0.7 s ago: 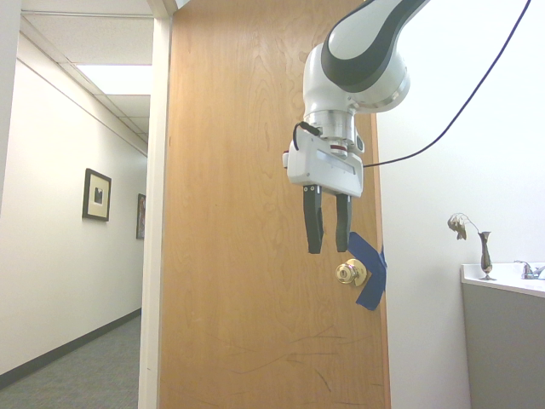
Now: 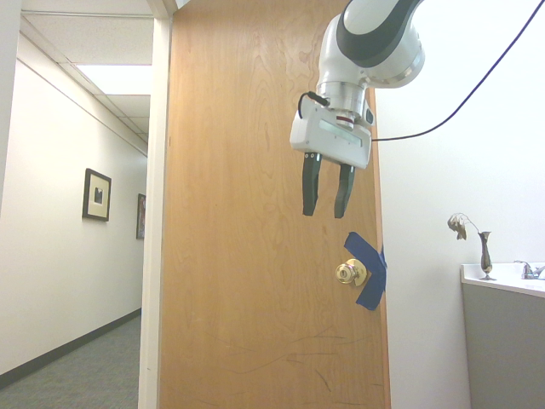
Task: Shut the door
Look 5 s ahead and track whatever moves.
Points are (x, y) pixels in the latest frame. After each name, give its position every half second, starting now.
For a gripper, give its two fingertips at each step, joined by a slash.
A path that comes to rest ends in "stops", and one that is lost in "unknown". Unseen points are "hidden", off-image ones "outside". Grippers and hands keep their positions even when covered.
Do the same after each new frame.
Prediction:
wooden door: (272, 209) (272, 209) (272, 209) (272, 209) (272, 209) (272, 209) (272, 209) (272, 209) (243, 209) (167, 209) (114, 209)
robot gripper: (307, 215)/(338, 217) (322, 193)/(356, 196) (337, 171)/(374, 175) (364, 170)/(403, 174) (389, 181)/(427, 185) (392, 198)/(429, 201) (384, 215)/(421, 218) (376, 232)/(412, 236) (308, 233)/(345, 244) (207, 238)/(247, 249) (161, 231)/(203, 239)

